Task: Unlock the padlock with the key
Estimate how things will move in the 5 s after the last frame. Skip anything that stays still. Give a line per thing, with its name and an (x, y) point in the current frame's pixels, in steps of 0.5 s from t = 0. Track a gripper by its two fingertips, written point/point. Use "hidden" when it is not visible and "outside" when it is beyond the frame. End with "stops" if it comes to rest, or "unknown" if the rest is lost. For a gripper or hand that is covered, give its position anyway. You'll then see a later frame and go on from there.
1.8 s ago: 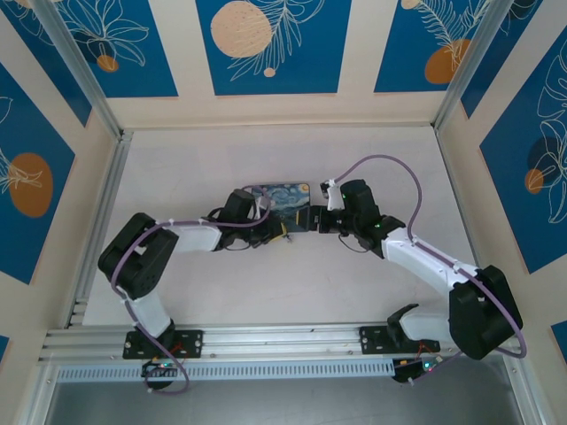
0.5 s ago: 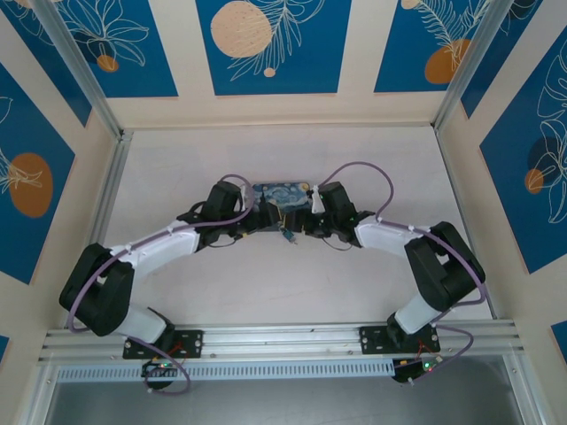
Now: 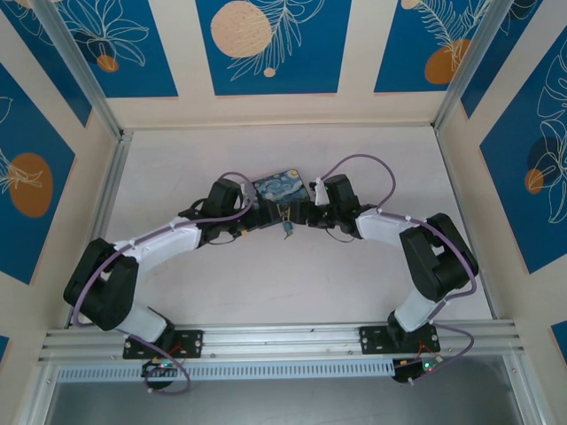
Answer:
Starry Night tin box: (282, 198) (281, 198) (281, 198) (281, 199) (282, 199) (283, 197) (285, 195) (288, 194) (292, 191) (296, 189) (298, 187)
small blue padlock: (287, 225) (288, 226) (288, 226) (288, 225) (289, 224) (291, 222) (293, 221) (297, 218) (305, 212) (312, 208) (316, 206)
small silver key: (288, 235) (287, 236) (287, 236) (287, 235) (289, 233) (290, 233) (289, 231) (292, 227) (301, 219) (309, 215) (313, 212)
robot's left gripper: (254, 224)/(276, 214) (252, 221)/(275, 210) (253, 219)/(275, 206) (248, 218)/(271, 206) (233, 211)/(261, 203) (236, 213)/(264, 206) (241, 214)/(268, 206) (246, 215)/(272, 206) (252, 214)/(277, 206) (253, 212)/(278, 204) (247, 224)/(272, 216)
robot's right gripper: (290, 214)/(301, 216) (283, 227)/(294, 227) (283, 227)/(290, 226) (288, 227)/(290, 227) (291, 226)/(292, 226) (293, 223)/(295, 223) (292, 221)/(293, 222) (298, 215)/(300, 216) (309, 203)/(310, 204) (313, 206)/(314, 208) (317, 200)/(317, 201)

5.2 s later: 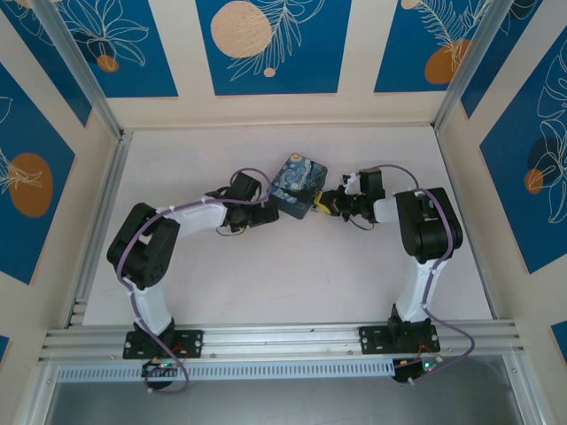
Starry Night tin box: (298, 186) (303, 191) (307, 195) (310, 194) (311, 191) (312, 190) (314, 186) (319, 186) (321, 189) stops
small blue padlock: (317, 205) (317, 213) (317, 219) (320, 217) (324, 212) (327, 209) (332, 202) (338, 200) (339, 207) (337, 214) (341, 215)
small silver key: (315, 211) (314, 219) (314, 226) (316, 224) (320, 220) (323, 215) (329, 207) (335, 204) (337, 212) (334, 219) (338, 221)
robot's left gripper: (247, 224)/(272, 216) (249, 213)/(277, 206) (263, 211)/(291, 206) (265, 206)/(295, 205) (267, 205)/(297, 205) (270, 203)/(300, 203) (273, 203)/(302, 203) (264, 220)/(292, 221) (270, 204)/(299, 205) (290, 191)/(321, 195) (293, 193)/(320, 201)
robot's right gripper: (316, 201)/(317, 202) (317, 217)/(318, 219) (317, 219)/(318, 220) (321, 217)/(322, 218) (325, 211)/(326, 212) (329, 205)/(330, 206) (334, 197)/(335, 198) (340, 196)/(341, 197) (339, 206)/(341, 207) (337, 212)/(338, 213) (340, 213)/(341, 214)

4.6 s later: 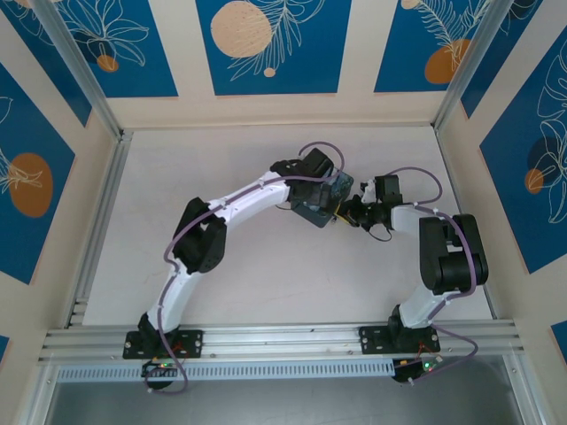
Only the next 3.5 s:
small blue padlock: (337, 215) (343, 215) (348, 216) (354, 216) (342, 235) (336, 242) (334, 242) (331, 241)
small silver key: (333, 220) (339, 221) (345, 221) (351, 221) (338, 243) (333, 252) stops
robot's left gripper: (291, 193)/(321, 198) (294, 193)/(321, 201) (296, 193)/(323, 201) (291, 190)/(320, 198) (254, 182)/(286, 188) (203, 191)/(238, 190) (166, 198)/(201, 196) (150, 217)/(182, 213)
robot's right gripper: (337, 213)/(338, 214) (342, 212)/(343, 213) (357, 179)/(358, 181) (354, 214)/(355, 215) (338, 242)/(343, 247) (351, 207)/(371, 226) (379, 189)/(409, 203) (371, 199)/(401, 204)

